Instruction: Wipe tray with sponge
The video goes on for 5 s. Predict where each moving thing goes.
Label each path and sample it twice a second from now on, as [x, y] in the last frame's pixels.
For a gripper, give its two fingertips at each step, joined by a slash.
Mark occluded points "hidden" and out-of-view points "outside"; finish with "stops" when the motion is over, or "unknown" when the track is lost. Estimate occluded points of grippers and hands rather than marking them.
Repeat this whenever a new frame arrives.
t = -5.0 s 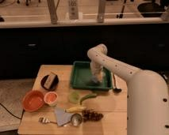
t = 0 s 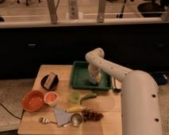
blue sponge: [93, 80] [93, 80] [93, 81] [93, 81] [94, 81] [94, 80] [93, 80] [93, 82] [92, 85] [92, 83] [91, 77]
robot's right gripper: [94, 80]/[92, 79] [94, 80]/[92, 79] [93, 80]/[92, 79] [93, 80]/[92, 79] [93, 80]/[92, 79] [94, 79]/[93, 78] [94, 77]/[93, 76] [86, 78]/[85, 78] [89, 85]/[87, 85] [93, 83]/[92, 82] [90, 77]/[89, 76]

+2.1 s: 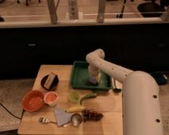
blue sponge: [94, 81] [94, 79] [93, 80] [93, 83] [92, 85] [92, 82] [90, 78] [86, 83] [93, 84] [97, 82] [91, 80]
robot's right gripper: [93, 80]/[92, 79] [94, 79]/[93, 78] [92, 76]/[91, 75] [86, 79]/[85, 79] [90, 86]/[89, 85] [93, 81]/[92, 80] [89, 77]/[88, 76] [84, 82]/[83, 81] [91, 84]/[90, 83] [98, 80]/[96, 79] [90, 79]/[88, 79]

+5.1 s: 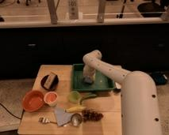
blue sponge: [89, 80] [84, 84] [93, 85] [95, 80] [93, 81] [91, 86] [97, 85] [99, 80] [92, 77] stops
robot's right gripper: [87, 79]/[86, 79] [83, 84]/[81, 83] [93, 85]/[91, 84] [96, 78]/[95, 78] [89, 79]/[87, 78] [89, 87]/[88, 86] [99, 86]/[97, 85] [97, 79]/[96, 79] [91, 77]/[90, 76] stops

